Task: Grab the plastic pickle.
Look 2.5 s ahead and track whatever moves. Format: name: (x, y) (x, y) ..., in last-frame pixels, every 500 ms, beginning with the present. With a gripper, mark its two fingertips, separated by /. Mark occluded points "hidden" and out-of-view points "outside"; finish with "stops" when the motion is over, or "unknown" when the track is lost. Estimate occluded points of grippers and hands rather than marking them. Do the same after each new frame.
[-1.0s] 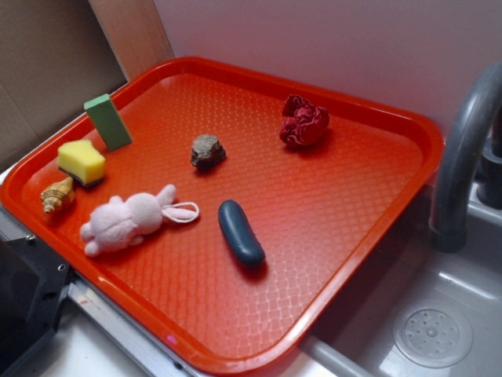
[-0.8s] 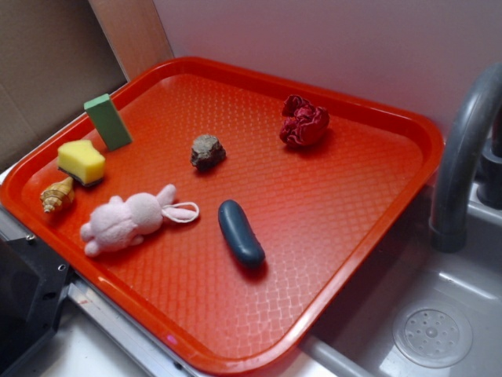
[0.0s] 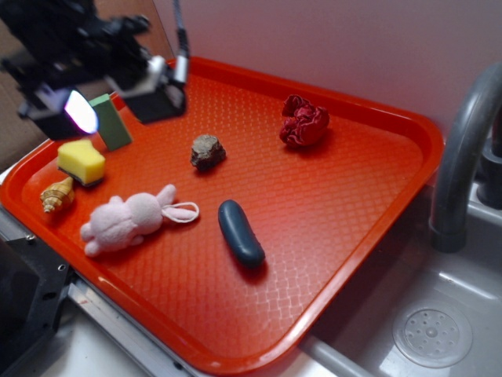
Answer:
dark green plastic pickle: (240, 234) (240, 234) (240, 234) (235, 237) (244, 231) (245, 208)
robot's right gripper: (101, 123)/(170, 109) (155, 174)/(221, 168) (156, 174)/(222, 167) (195, 238)/(259, 219) (249, 240)/(308, 229) (259, 222)/(300, 223)

